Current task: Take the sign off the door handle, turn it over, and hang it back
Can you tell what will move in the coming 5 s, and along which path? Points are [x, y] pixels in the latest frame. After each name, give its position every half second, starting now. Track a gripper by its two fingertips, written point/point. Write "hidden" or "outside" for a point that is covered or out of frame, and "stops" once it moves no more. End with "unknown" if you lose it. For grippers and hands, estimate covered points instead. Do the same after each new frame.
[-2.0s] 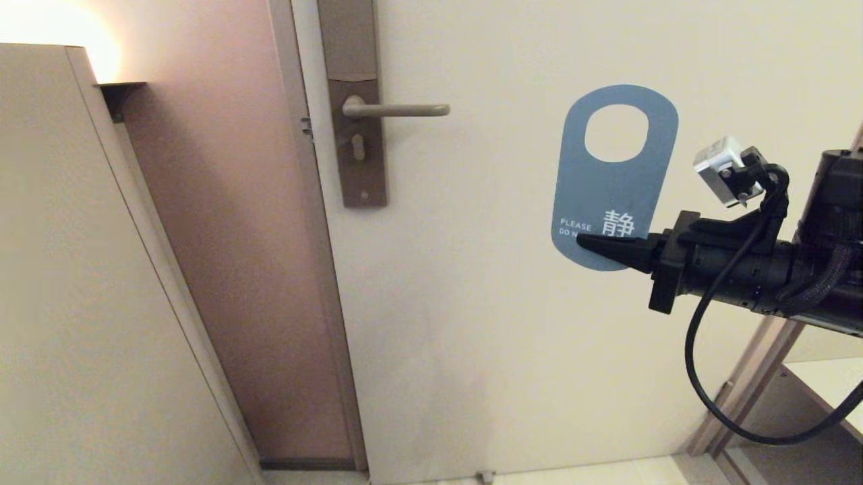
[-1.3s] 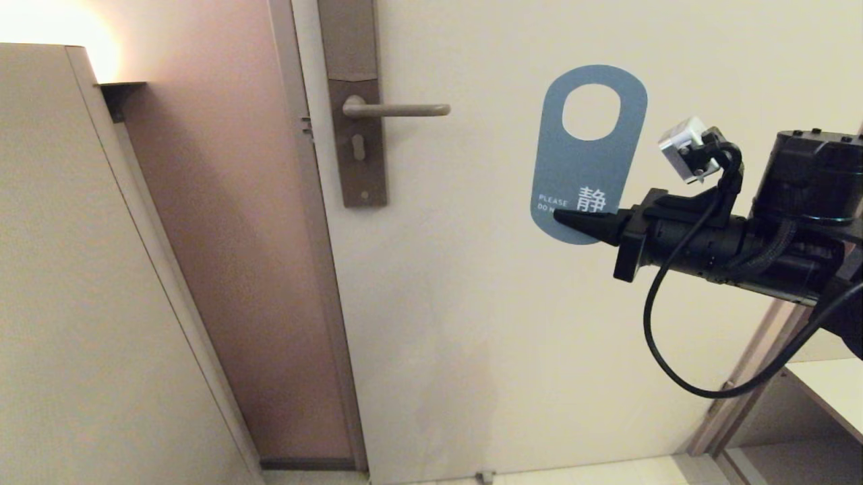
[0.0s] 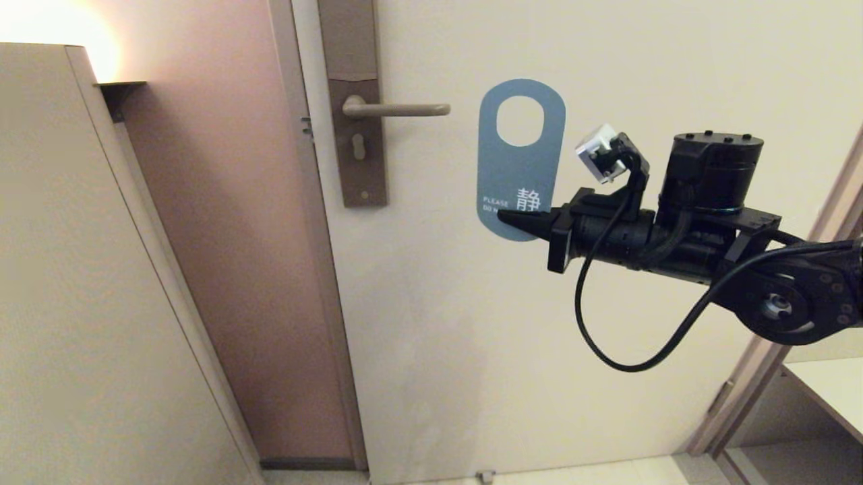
blue and white door hanger sign: [520, 162] [509, 155] [499, 149] [491, 155] [483, 154] [479, 150] [476, 144] [467, 142] [450, 142] [440, 144] [436, 142]
robot's right gripper: [501, 210]/[502, 209] [486, 195]/[488, 195] [484, 189]/[486, 189] [482, 192]/[483, 192] [476, 191]/[477, 190] [473, 182]/[474, 181] [470, 180]/[471, 179] [461, 176]/[462, 175] [445, 179]/[446, 179] [434, 182]/[435, 182] [431, 180]/[432, 179]

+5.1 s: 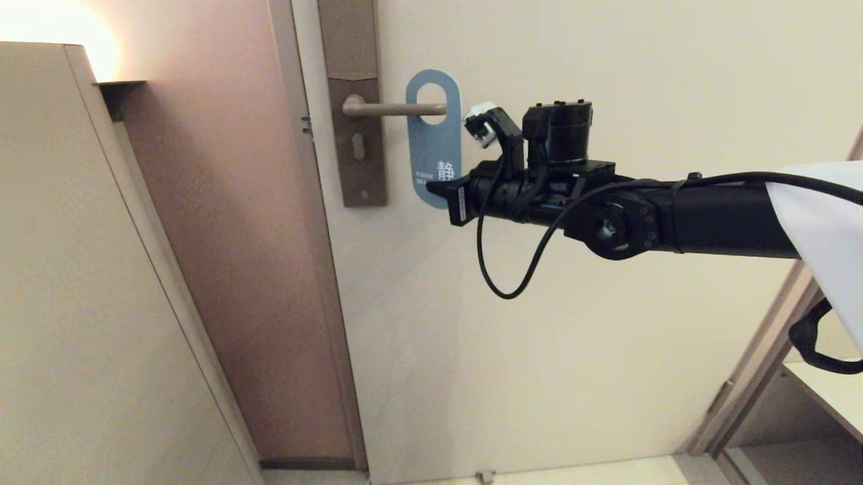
blue and white door hanger sign: [436, 141] [422, 147] [418, 151] [419, 158] stops
robot's right gripper: [429, 181]/[430, 180] [415, 185]/[417, 184] [414, 190]/[415, 189] [412, 193]/[417, 191] [399, 202]/[430, 186] [398, 209]/[439, 187] [404, 206]/[450, 181] [414, 197]/[463, 172] [420, 197]/[470, 172] [429, 197]/[477, 172] [429, 201]/[477, 177]

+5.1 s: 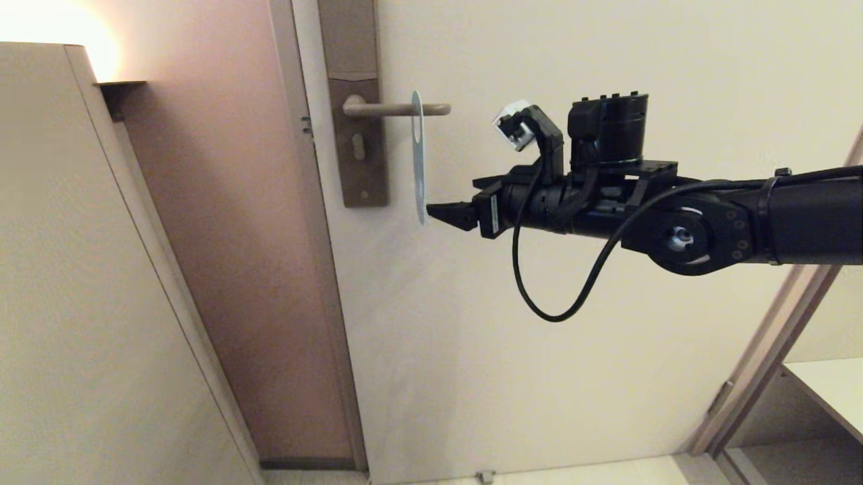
robot's right gripper: [428, 202]/[477, 178] [438, 197]/[465, 184] [454, 193]/[455, 192] [455, 192]/[456, 192] [452, 186]/[453, 185] [441, 182]/[442, 181] [404, 175]/[405, 175] [375, 158]/[376, 158] [381, 189]/[382, 188] [424, 180]/[425, 179] [424, 158]/[426, 157]

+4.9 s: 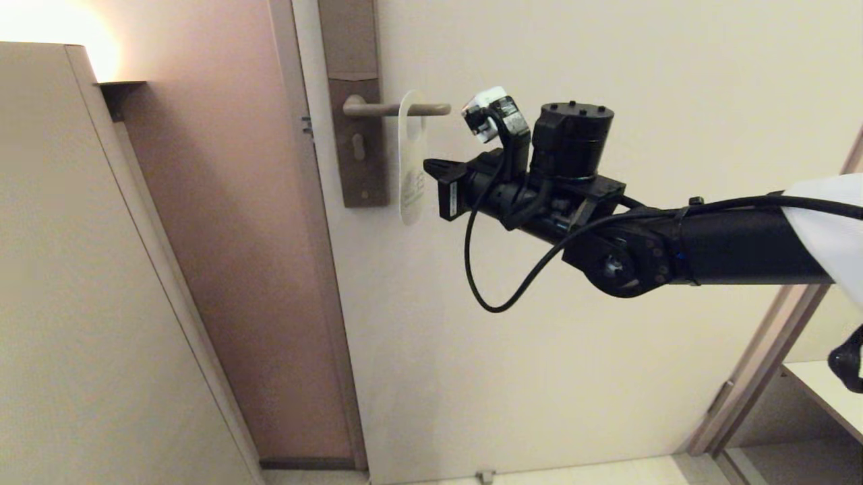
blue and white door hanger sign: [411, 158] [402, 158] [387, 157] [371, 157] [358, 157] stops
robot's right gripper: [426, 159]/[427, 158] [410, 165]/[411, 165] [388, 169]/[389, 169] [365, 174]/[366, 174] [356, 169]/[358, 168] [352, 174]/[353, 173] [354, 188]/[355, 187] [364, 204]/[365, 204] [377, 206]/[378, 206] [379, 205]/[380, 204] [394, 233]/[395, 233]

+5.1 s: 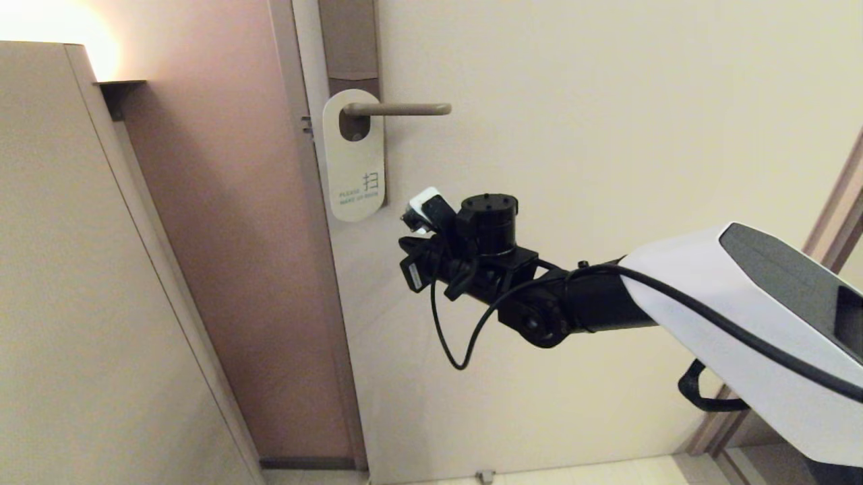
robot's right gripper: [403, 236]/[404, 235] [398, 199]/[399, 198] [363, 162]/[365, 161] [354, 182]/[355, 182] [366, 181]/[367, 181] [376, 180]/[377, 179] [399, 197]/[400, 197] [486, 191]/[487, 191] [589, 203]/[591, 202] [736, 246]/[737, 246] [821, 330]/[823, 330]

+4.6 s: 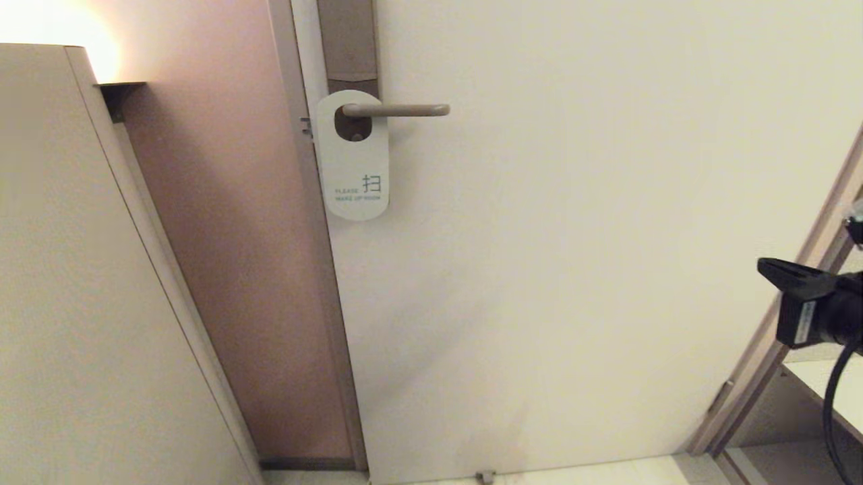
robot's right gripper: [758, 258]/[760, 257] [836, 347]/[839, 347] [854, 433]/[857, 432] outside outside outside outside outside stops

